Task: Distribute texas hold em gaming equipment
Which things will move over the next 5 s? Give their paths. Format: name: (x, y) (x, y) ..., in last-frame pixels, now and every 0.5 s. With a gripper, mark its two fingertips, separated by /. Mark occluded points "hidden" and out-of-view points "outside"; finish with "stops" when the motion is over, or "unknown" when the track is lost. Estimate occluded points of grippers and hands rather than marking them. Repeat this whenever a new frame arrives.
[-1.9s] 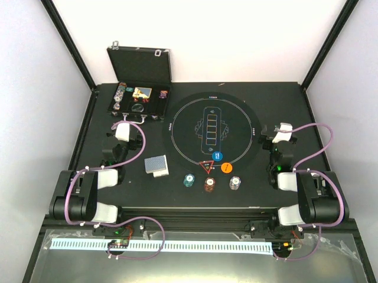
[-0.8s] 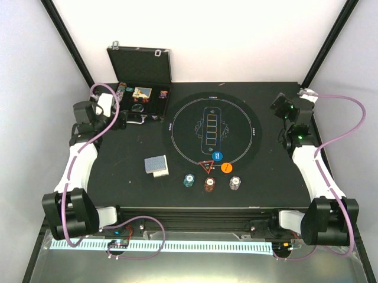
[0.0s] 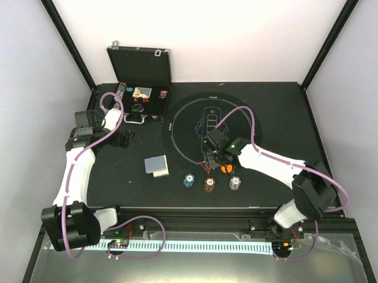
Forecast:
red triangular all-in marker: (207, 166) (207, 166) hidden hidden hidden hidden (175, 140) stops
right gripper: (209, 169)/(205, 157) (209, 171)/(204, 162) (201, 167)/(197, 158) (194, 162)/(190, 154) (182, 152)/(178, 143) (188, 148)/(184, 138) (210, 158)/(206, 147) (215, 162)/(213, 151) (215, 159)/(213, 149) (213, 149)/(211, 140) (209, 128)/(208, 118)

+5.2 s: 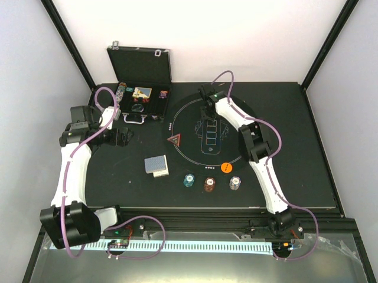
orange big blind button: (227, 168) (227, 168) (227, 168) (227, 168) (227, 168) (228, 167) (231, 167) hidden (239, 161) (239, 159) hidden
right gripper: (207, 118)/(207, 108) (208, 124)/(207, 113) (215, 160)/(211, 148) (221, 170)/(219, 159) (220, 171)/(218, 160) (221, 171)/(218, 161) (223, 172)/(220, 161) (225, 173)/(223, 162) (228, 164)/(226, 153) (219, 160)/(216, 149) (194, 174)/(188, 162)

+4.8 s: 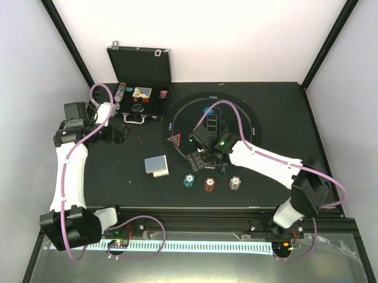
right gripper: (196, 170)/(190, 157) (190, 181)/(183, 170) (188, 185)/(181, 175) (188, 185)/(181, 176) (188, 185)/(182, 176) (187, 179)/(180, 171) (185, 168)/(179, 160) (184, 154)/(179, 146) (181, 151)/(177, 142) (180, 150)/(174, 140) (181, 159)/(174, 148)

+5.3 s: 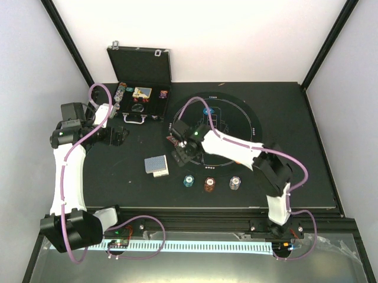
teal poker chips: (189, 180) hidden hidden hidden hidden hidden hidden hidden hidden (218, 116) hidden
right gripper: (181, 166)/(174, 154) (184, 185)/(176, 173) (186, 187)/(179, 176) (188, 186)/(181, 177) (188, 186)/(181, 177) (188, 186)/(181, 177) (189, 176)/(182, 168) (201, 143)/(197, 134) (216, 112)/(215, 103) (215, 120)/(213, 110) (206, 128)/(203, 116)

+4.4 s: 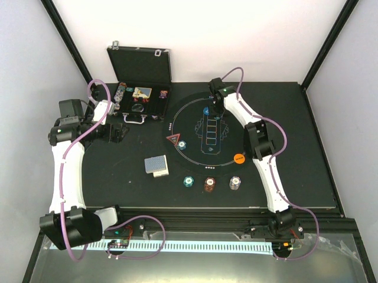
right gripper: (216, 119)/(215, 110) (207, 127)/(204, 116) (198, 134)/(193, 121) (190, 163)/(184, 150) (184, 191)/(177, 180) (186, 190)/(179, 180) (187, 189)/(180, 179) (187, 188)/(181, 179) (194, 174)/(188, 165) (222, 164)/(219, 155) (224, 164)/(221, 154)

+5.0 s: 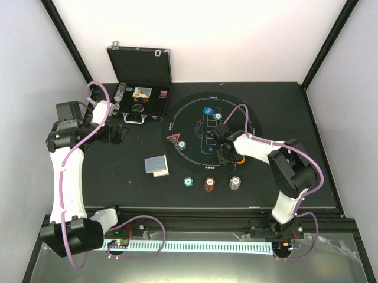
red and black poker chips: (210, 182) (210, 182) (210, 182) hidden hidden hidden hidden hidden hidden hidden (188, 156)
right gripper: (224, 165)/(221, 154) (214, 166)/(209, 152) (203, 185)/(196, 172) (207, 189)/(200, 177) (210, 190)/(203, 181) (207, 187)/(201, 177) (205, 183)/(199, 174) (195, 173)/(189, 163) (187, 163)/(181, 154) (186, 161)/(181, 151) (195, 171)/(188, 159)

